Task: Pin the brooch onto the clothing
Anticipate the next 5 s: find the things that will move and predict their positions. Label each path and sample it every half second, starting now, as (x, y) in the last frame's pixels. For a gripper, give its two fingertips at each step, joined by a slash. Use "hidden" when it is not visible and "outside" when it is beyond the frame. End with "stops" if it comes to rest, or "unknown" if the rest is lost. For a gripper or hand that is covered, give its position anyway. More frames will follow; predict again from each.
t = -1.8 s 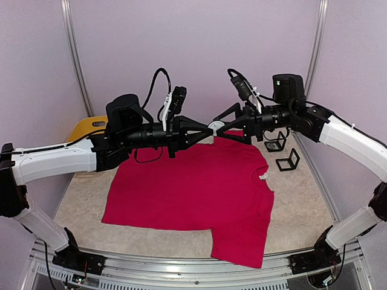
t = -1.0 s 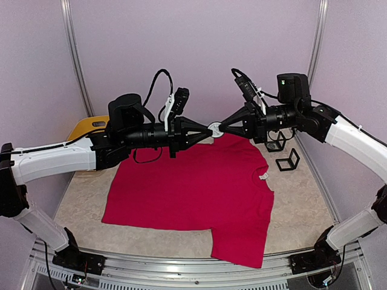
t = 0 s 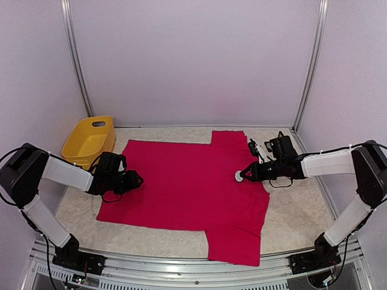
blue round brooch: (239, 176) (238, 176) (238, 176) (238, 179) (231, 182) (222, 186) (221, 191) (223, 194) (221, 193) (220, 191) (220, 190)
red T-shirt: (193, 190) (184, 192) stops
robot's left gripper: (131, 185)/(142, 180) (184, 160)/(195, 169) (209, 197)/(213, 212) (215, 207)/(215, 208) (214, 199)/(214, 199) (217, 194)/(217, 194) (217, 194)/(217, 194) (218, 194)/(218, 194) (211, 186)/(213, 193) (215, 189)/(215, 193) (217, 193)/(217, 194)
robot's right gripper: (241, 174)/(241, 174) (240, 174)/(240, 174) (240, 175)/(240, 175) (239, 177)/(239, 177) (228, 187)/(228, 187) (224, 186)/(224, 186) (223, 193)/(223, 193) (225, 197)/(225, 197) (224, 195)/(224, 194) (222, 192)/(222, 192) (222, 194)/(223, 189)

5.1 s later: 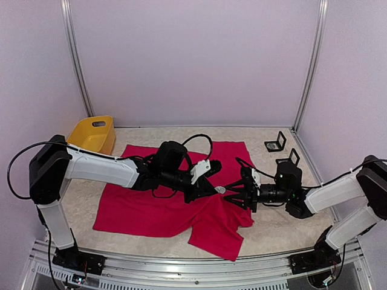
blue round brooch: (220, 190) (220, 189) (220, 188) (220, 187) (221, 185) stops
robot's right gripper: (224, 198)/(225, 188) (224, 201)/(224, 201) (226, 199)/(226, 199) (223, 193)/(226, 178) (218, 196)/(221, 183) (218, 190)/(220, 183) (219, 187)/(220, 182) (218, 186)/(219, 182) (217, 185)/(218, 182) (219, 184)/(219, 182) (226, 182)/(228, 177)

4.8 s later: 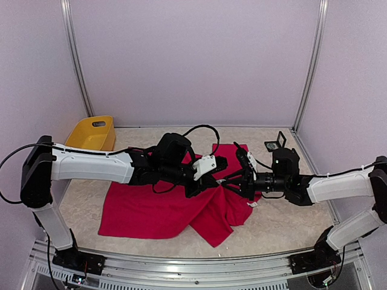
blue round brooch: (221, 181) (220, 187) (218, 189) (218, 189) (218, 188) (216, 186) (215, 185) (215, 185) (214, 183) (215, 185) hidden
robot's left gripper: (218, 185)/(218, 186) (216, 190)/(216, 190) (214, 192)/(214, 192) (214, 193)/(214, 193) (214, 192)/(214, 192) (213, 191)/(213, 191) (212, 190)/(212, 190) (211, 190)/(211, 190) (211, 188)/(211, 189) (212, 190)/(213, 190) (213, 200)/(213, 209)
robot's right gripper: (223, 183)/(224, 179) (229, 178)/(232, 171) (223, 195)/(225, 183) (219, 197)/(220, 186) (216, 194)/(218, 186) (216, 190)/(218, 184) (215, 189)/(217, 183) (214, 187)/(217, 182) (214, 186)/(216, 183) (219, 187)/(224, 180) (231, 179)/(238, 173)

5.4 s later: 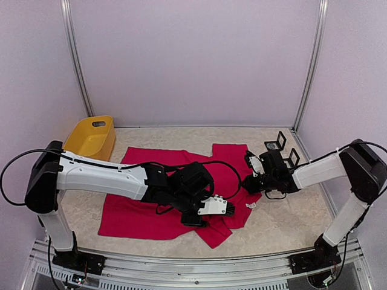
blue round brooch: hidden (232, 207) (232, 197) hidden (230, 205) stops
red T-shirt: (182, 194) (182, 191) (183, 186) (183, 183) (190, 188) (194, 191) stops
robot's left gripper: (211, 207)/(208, 225) (155, 176)/(164, 181) (139, 175)/(149, 177) (140, 174)/(150, 175) (138, 173)/(149, 174) (137, 169)/(149, 171) (144, 136)/(161, 139) (157, 135)/(174, 142) (159, 141)/(176, 147) stops
robot's right gripper: (242, 184)/(244, 183) (240, 164)/(242, 163) (236, 161)/(239, 160) (217, 221)/(218, 219) (238, 250)/(238, 250) (244, 192)/(247, 192) (256, 119)/(273, 119) (259, 138)/(273, 136) (262, 145)/(272, 143) (263, 147)/(273, 145) (265, 148)/(272, 146)

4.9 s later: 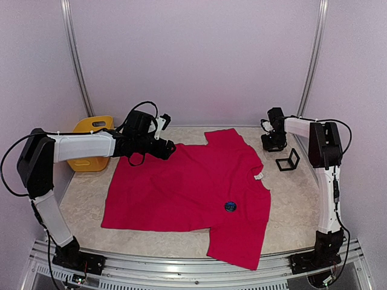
green round brooch with white back: hidden hidden hidden hidden (208, 144) (205, 144) (204, 144) (204, 144) (202, 140) (202, 139) (203, 143)
robot's left gripper: (159, 142)/(175, 149) (160, 142)/(176, 150) (162, 142)/(178, 150) (175, 136)/(191, 141) (191, 133)/(201, 135) (198, 139)/(204, 139) (201, 146)/(204, 145) (202, 145)/(202, 145) (202, 133)/(202, 133) (197, 135)/(197, 135) (203, 147)/(203, 147)
robot's right gripper: (265, 148)/(272, 146) (265, 148)/(272, 146) (265, 142)/(272, 140) (231, 138)/(237, 133) (203, 149)/(209, 141) (199, 152)/(205, 143) (199, 151)/(205, 142) (197, 151)/(207, 137) (226, 107)/(234, 105) (215, 131)/(219, 135) (210, 135)/(213, 138)

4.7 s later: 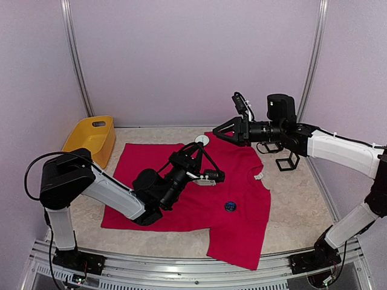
green round brooch with white back: (202, 141) (203, 143) (202, 143) (205, 136) (218, 111) (215, 111) (214, 112) (217, 119) (217, 120) (216, 118) (215, 116)
robot's left gripper: (202, 144)/(202, 144) (203, 147)/(203, 147) (202, 147)/(202, 147) (194, 137)/(202, 151) (185, 95)/(193, 113) (202, 107)/(201, 116) (208, 109)/(207, 115) (211, 117)/(211, 117) (211, 121)/(211, 121) (211, 119)/(211, 120) (210, 117)/(210, 118)
robot's right gripper: (214, 132)/(217, 135) (209, 138)/(213, 141) (205, 145)/(206, 146) (206, 141)/(206, 141) (223, 113)/(223, 113) (218, 116)/(218, 116) (217, 116)/(217, 116) (217, 120)/(217, 111) (218, 120)/(217, 115) (215, 118)/(216, 113) (213, 118)/(215, 109)

